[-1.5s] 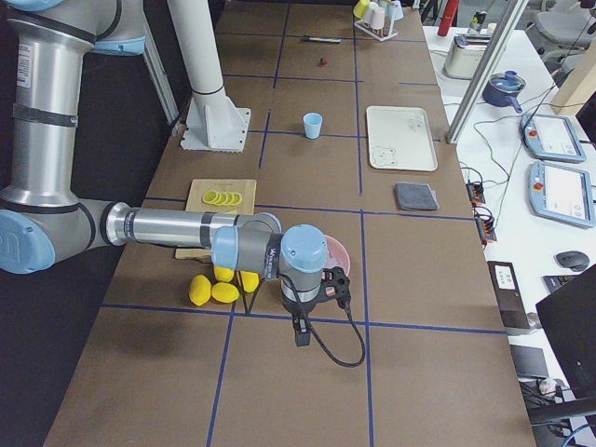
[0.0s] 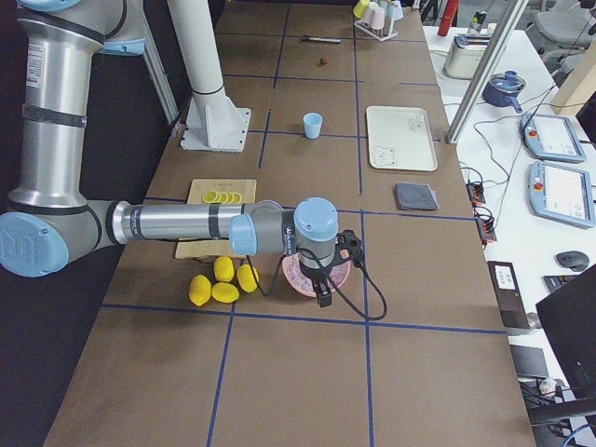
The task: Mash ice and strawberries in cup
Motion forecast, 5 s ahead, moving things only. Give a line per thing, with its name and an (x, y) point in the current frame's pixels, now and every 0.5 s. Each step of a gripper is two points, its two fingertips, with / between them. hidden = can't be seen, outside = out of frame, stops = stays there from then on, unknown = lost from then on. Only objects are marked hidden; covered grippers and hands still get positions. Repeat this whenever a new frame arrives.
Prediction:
clear ice cube: (335, 274) (335, 274) (335, 274) (335, 274) (335, 274) (335, 274) (335, 272) (344, 261) (347, 231) (333, 186) (318, 141)
robot's right gripper: (311, 270)/(322, 300) (316, 253)/(325, 281) (324, 247)/(333, 271) (328, 251)/(336, 273) (325, 255)/(334, 275) (325, 258)/(332, 277) (326, 264)/(330, 272) (335, 261)/(337, 267) (351, 225)/(354, 231) (343, 165)/(344, 170) (320, 122)/(320, 126)

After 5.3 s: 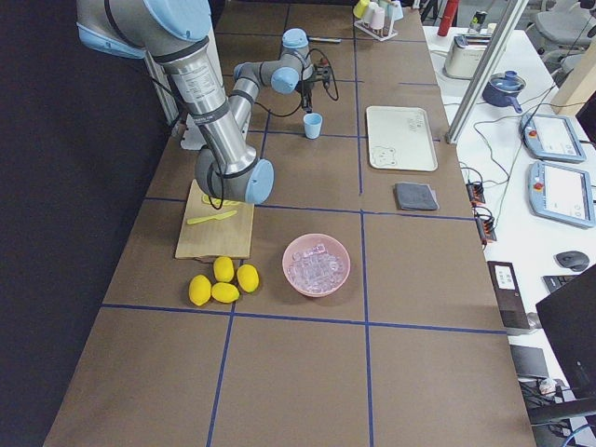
robot's right gripper: (310, 109)/(310, 113) (309, 109)/(309, 113) (312, 113)/(312, 117) (311, 106)/(310, 121) (318, 111)/(318, 127) (325, 138)/(332, 155) (323, 180)/(335, 200) (315, 206)/(328, 227) (312, 227)/(322, 248) (312, 245)/(321, 264) (315, 251)/(322, 268)

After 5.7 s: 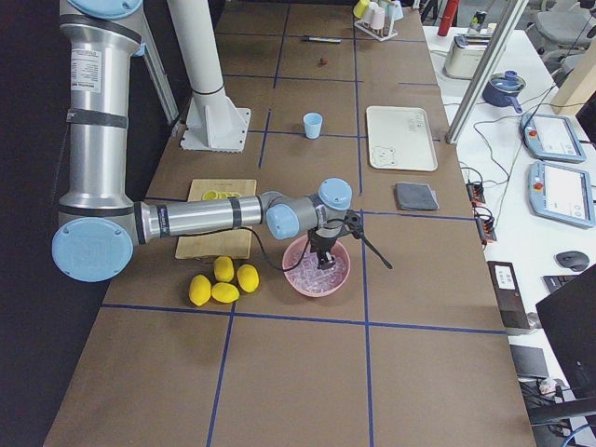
clear ice cube: (325, 265) (325, 265) (324, 264) (328, 237) (334, 202) (325, 157) (314, 131) (308, 119) (311, 117) hidden hidden
robot's right gripper: (313, 252)/(320, 268) (312, 251)/(319, 265) (314, 256)/(317, 262) (317, 247)/(320, 253) (330, 198)/(331, 204) (326, 149)/(326, 153) (312, 122)/(311, 126) (309, 114)/(308, 118) (313, 114)/(312, 118) (311, 112)/(309, 122) (314, 113)/(312, 128)

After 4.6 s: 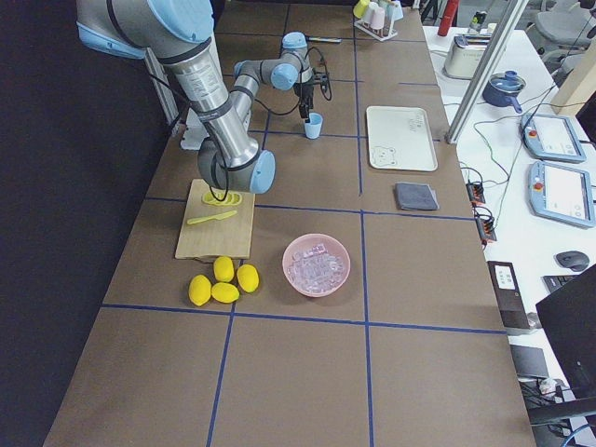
robot's right gripper: (311, 110)/(308, 123) (314, 117)/(313, 132) (313, 147)/(318, 163) (309, 186)/(318, 206) (304, 225)/(317, 245) (302, 253)/(315, 274) (301, 263)/(313, 284) (305, 267)/(316, 286) (304, 264)/(313, 281) (303, 267)/(310, 281) (308, 271)/(311, 276)

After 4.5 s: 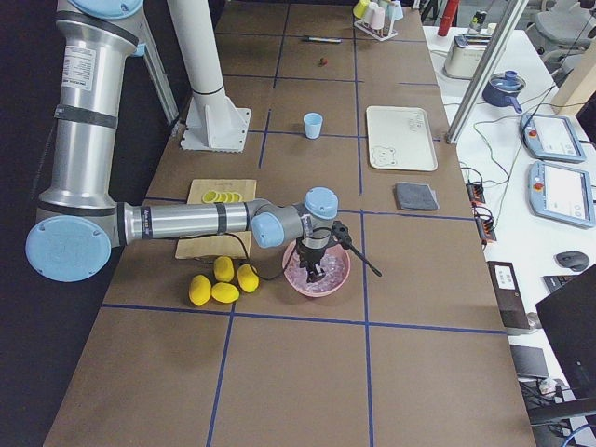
clear ice cube: (316, 278) (318, 274) (328, 243) (332, 194) (324, 149) (316, 132) (309, 118) (309, 118) hidden hidden hidden
robot's right gripper: (303, 267)/(310, 281) (308, 271)/(311, 276) (323, 244)/(326, 249) (332, 185)/(334, 190) (323, 143)/(323, 147) (316, 121)/(316, 125) (310, 115)/(309, 119) (311, 113)/(309, 117) (311, 107)/(307, 119) (311, 106)/(308, 120) (326, 122)/(326, 137)

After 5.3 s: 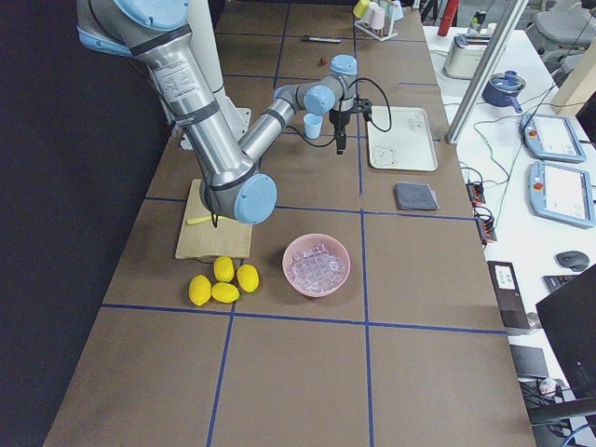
robot's left gripper: outside outside outside/(326, 1) outside/(326, 5) (329, 16)/(326, 22) (325, 39)/(323, 47) (324, 51)/(323, 59) (325, 59)/(324, 67) stops
robot's right gripper: (336, 138)/(339, 154) (335, 173)/(343, 192) (315, 231)/(327, 256) (284, 273)/(290, 306) (281, 277)/(284, 310) stops

